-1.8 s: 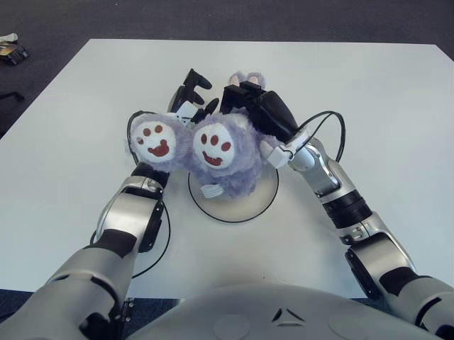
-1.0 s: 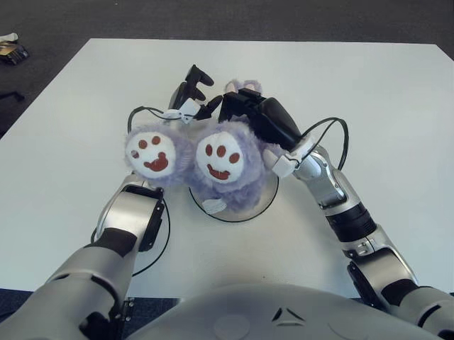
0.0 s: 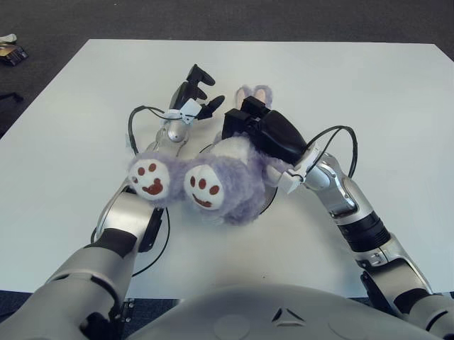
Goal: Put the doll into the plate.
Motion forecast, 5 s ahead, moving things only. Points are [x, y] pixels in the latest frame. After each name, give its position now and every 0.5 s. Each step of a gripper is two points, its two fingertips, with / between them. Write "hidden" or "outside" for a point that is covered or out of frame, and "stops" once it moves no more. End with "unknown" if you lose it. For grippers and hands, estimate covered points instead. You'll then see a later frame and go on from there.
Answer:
purple plush rabbit: [223, 167] [222, 160] [224, 161] [231, 157] [238, 137] [240, 156] stops
left gripper: [223, 97]/[214, 84] [224, 99]/[215, 84] [223, 101]/[215, 86] [222, 103]/[215, 87] [221, 106]/[214, 89] [221, 107]/[213, 91] [222, 107]/[214, 91] [223, 108]/[214, 92] [222, 107]/[214, 91] [218, 103]/[210, 88] [207, 99]/[200, 85]
right gripper: [245, 147]/[223, 140] [246, 147]/[221, 131] [248, 149]/[218, 130] [262, 150]/[230, 116] [282, 147]/[241, 107] [286, 144]/[243, 106] [285, 144]/[243, 106] [284, 145]/[242, 106] [284, 143]/[243, 104] [291, 134]/[256, 91] [304, 122]/[278, 78]

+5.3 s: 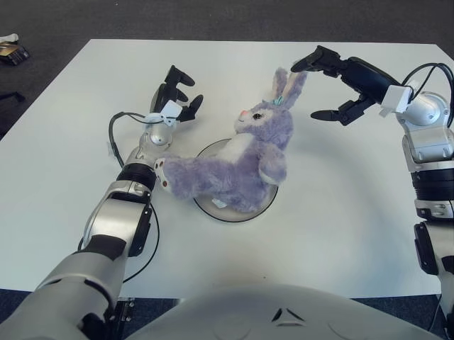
left gripper: [201, 96]/[194, 84] [199, 97]/[192, 85] [192, 98]/[185, 88] [184, 99]/[176, 91] [180, 97]/[173, 90] [177, 97]/[170, 89] [176, 98]/[170, 90] [175, 101]/[170, 92] [177, 106]/[174, 95] [178, 110]/[176, 98] [177, 112]/[175, 100]
right gripper: [311, 115]/[292, 69] [321, 110]/[300, 65] [333, 92]/[326, 49] [330, 86]/[333, 61] [326, 84]/[332, 76] [324, 85]/[329, 80] [318, 94]/[321, 89] [311, 111]/[314, 105] [310, 118]/[311, 112] [311, 122]/[313, 116] [316, 118]/[319, 114]

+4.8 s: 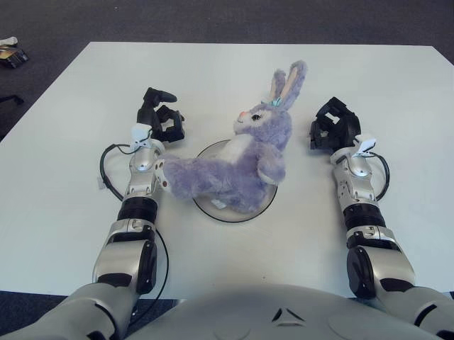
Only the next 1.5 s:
right gripper: [314, 122]/[316, 115] [317, 114]/[321, 112] [319, 110]/[323, 108] [319, 110]/[323, 108]

